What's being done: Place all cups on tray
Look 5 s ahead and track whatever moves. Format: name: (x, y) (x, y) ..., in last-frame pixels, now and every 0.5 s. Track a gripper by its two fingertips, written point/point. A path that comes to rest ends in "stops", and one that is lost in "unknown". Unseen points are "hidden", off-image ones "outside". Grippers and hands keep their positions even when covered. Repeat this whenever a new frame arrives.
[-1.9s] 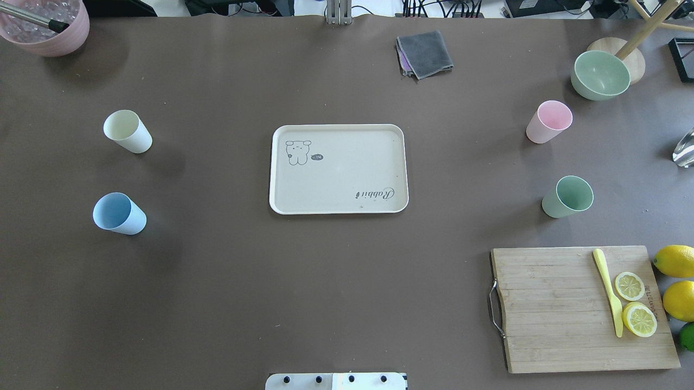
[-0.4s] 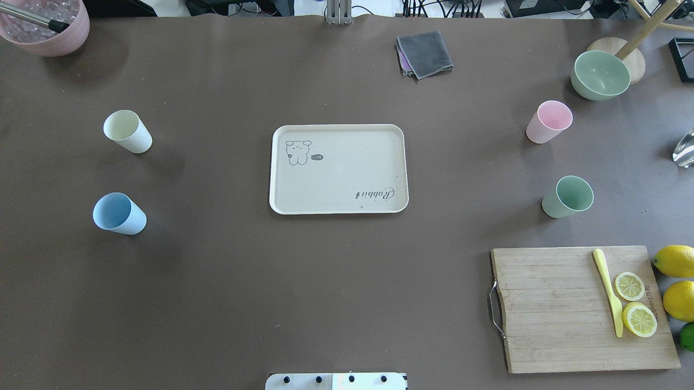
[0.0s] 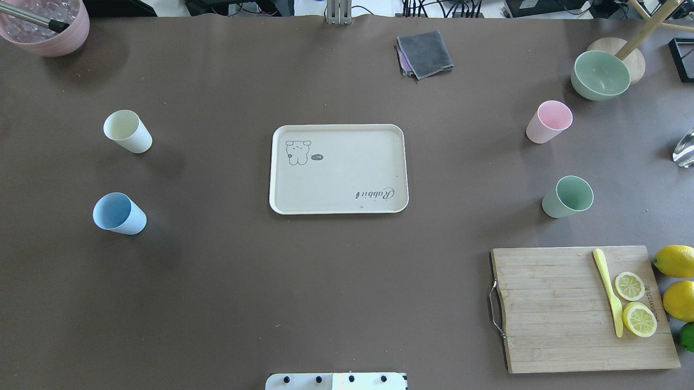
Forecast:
cream cup: (128, 131) (128, 131) (128, 131) (128, 131) (128, 131) (128, 131) (146, 127) (200, 112) (281, 128) (293, 132) (297, 138)
robot's left gripper: outside outside outside/(36, 94) (61, 107)/(94, 111) (81, 115)/(116, 121) (99, 129)/(130, 136) (132, 128)/(134, 129) (190, 114)/(192, 114) (268, 131)/(270, 131) (284, 142)/(288, 142) (260, 123)/(293, 123)
robot's right gripper: outside outside (638, 101)/(682, 96) (605, 106)/(649, 101) (604, 107)/(648, 101) (605, 107)/(648, 102) (606, 108)/(649, 103) (607, 109)/(650, 104) (607, 110)/(651, 105) (605, 111)/(648, 106) (602, 110)/(645, 104)

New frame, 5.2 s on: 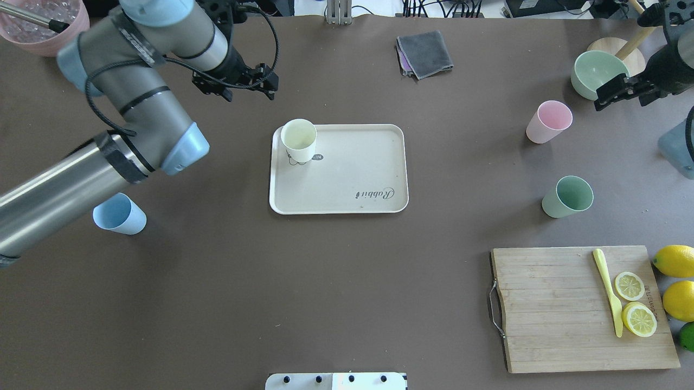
pink cup: (549, 121) (549, 121) (549, 121) (549, 121) (545, 119) (491, 123) (431, 128) (381, 132) stops
robot's left gripper: (231, 99)/(269, 98) (91, 78)/(131, 86) (34, 83)/(74, 96) (32, 83)/(72, 95) (32, 82)/(72, 95) (33, 82)/(73, 94) (34, 82)/(74, 94) (35, 82)/(75, 93) (43, 83)/(84, 92) (71, 124)/(112, 129) (74, 171)/(112, 179)
robot's right gripper: (597, 106)/(640, 101) (574, 91)/(614, 87) (554, 107)/(591, 102) (548, 120)/(578, 115) (554, 116)/(555, 116) (506, 103)/(507, 103) (418, 115)/(420, 115) (389, 128)/(400, 129) (379, 108)/(417, 115) (423, 79)/(465, 83) (491, 69)/(535, 70)

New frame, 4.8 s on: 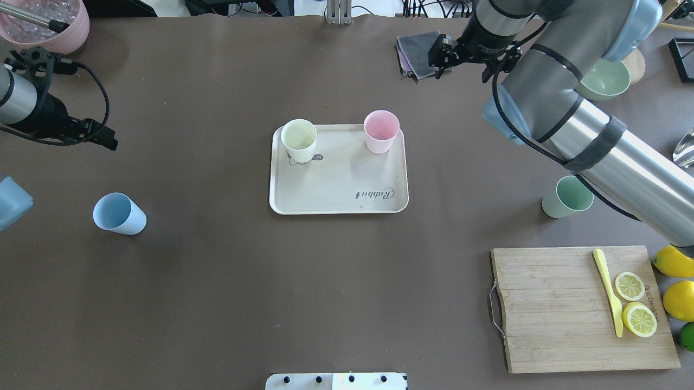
blue cup: (119, 213) (119, 213) (119, 213) (119, 213) (139, 207) (196, 179) (234, 180) (272, 181) (297, 182) stops
robot's left gripper: (76, 154)/(114, 161) (70, 184)/(106, 192) (76, 199)/(112, 208) (93, 211)/(114, 216) (121, 208)/(122, 209) (185, 177)/(186, 177) (264, 181)/(265, 181) (280, 181)/(282, 181) (264, 163)/(284, 165) (159, 96)/(200, 99) (81, 78)/(121, 88)
robot's right gripper: (465, 73)/(509, 75) (504, 68)/(548, 68) (512, 74)/(556, 73) (532, 80)/(576, 79) (591, 87)/(635, 83) (636, 119)/(680, 113) (641, 125)/(684, 120) (641, 126)/(685, 121) (640, 132)/(683, 127) (621, 157)/(664, 152) (593, 183)/(635, 179)

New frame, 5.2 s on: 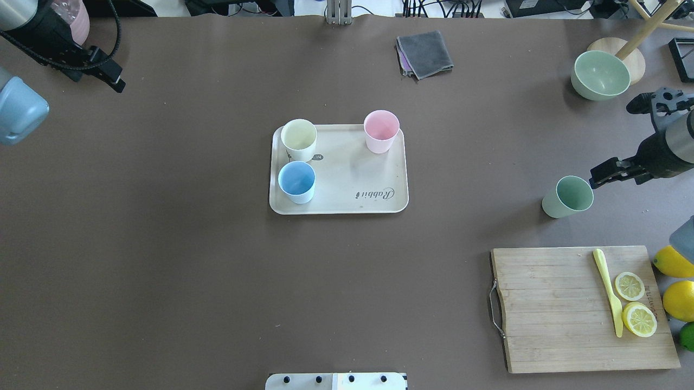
green cup: (568, 197) (568, 197) (568, 197) (522, 181) (467, 167) (428, 173) (391, 179) (381, 181) stops
robot's left gripper: (77, 77)/(117, 88) (75, 78)/(115, 89) (74, 78)/(114, 89) (74, 78)/(114, 89) (75, 79)/(115, 90) (76, 80)/(116, 91) (77, 81)/(117, 92) (69, 91)/(108, 101) (35, 89)/(75, 98) outside outside
robot's right gripper: (584, 189)/(625, 185) (573, 195)/(611, 192) (576, 195)/(590, 194) (555, 178)/(558, 178) (474, 169)/(476, 170) (403, 176)/(404, 176) (375, 165)/(403, 171) (414, 136)/(455, 139) (559, 124)/(602, 122) outside outside

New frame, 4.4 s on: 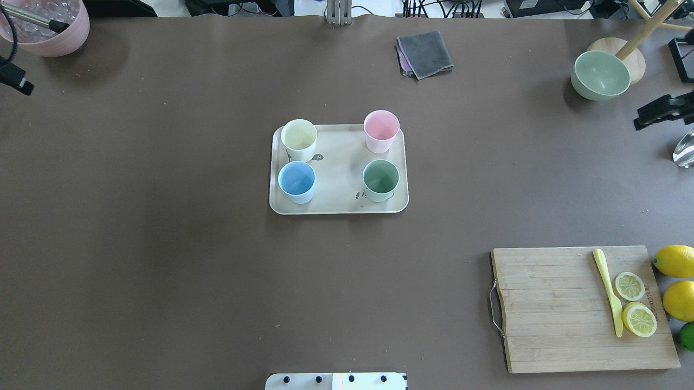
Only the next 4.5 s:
robot's right gripper: (692, 130)/outside outside outside outside outside outside stops

